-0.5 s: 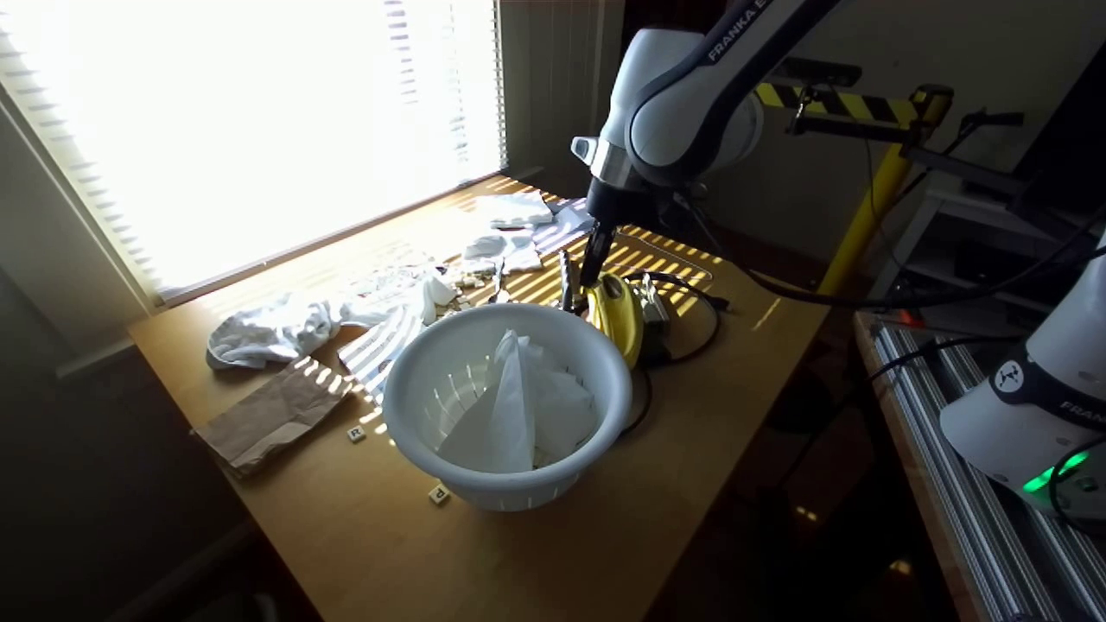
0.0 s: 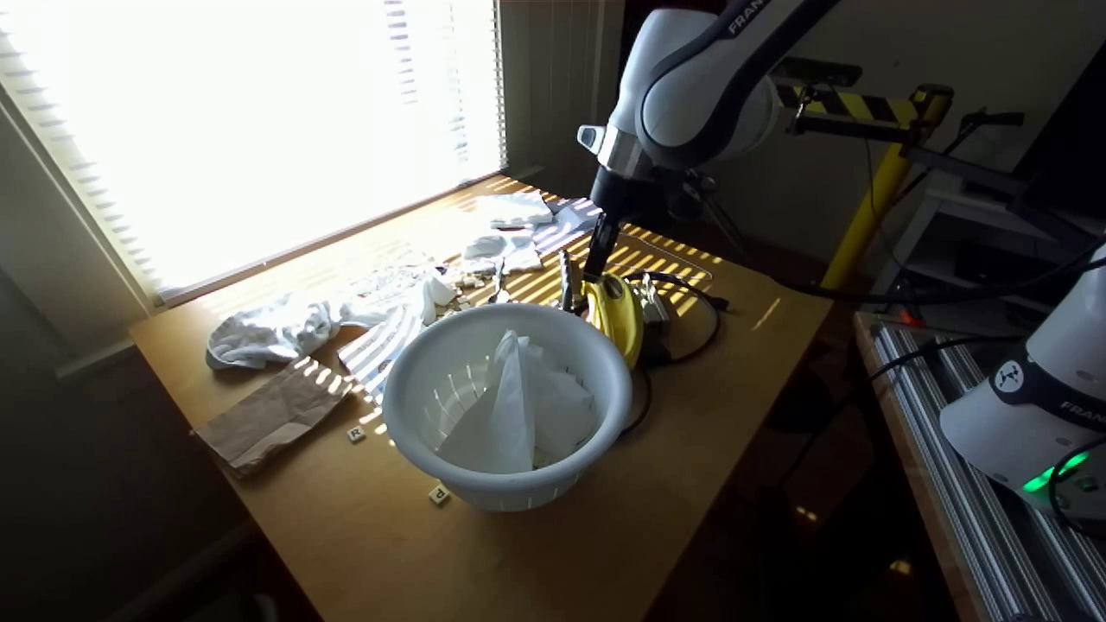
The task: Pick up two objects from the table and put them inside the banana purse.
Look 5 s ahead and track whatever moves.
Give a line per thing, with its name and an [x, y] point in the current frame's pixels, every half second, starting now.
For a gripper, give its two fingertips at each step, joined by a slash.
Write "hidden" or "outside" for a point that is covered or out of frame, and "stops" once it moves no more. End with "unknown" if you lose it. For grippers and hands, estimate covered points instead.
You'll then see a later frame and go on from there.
yellow banana purse: [617, 325] [618, 325] [618, 325] [619, 325] [618, 325] [617, 325] [618, 325] [623, 324] [629, 323] [641, 328] [645, 336]
gripper: [589, 279]/[588, 282] [580, 307]/[578, 310] [575, 305]/[573, 308] [588, 292]/[587, 295] [601, 296]/[600, 299] [584, 286]/[583, 289] [583, 295]/[581, 298] [595, 301]/[594, 304] [616, 301]/[615, 304] [646, 310]/[645, 313] [656, 319]/[656, 322]

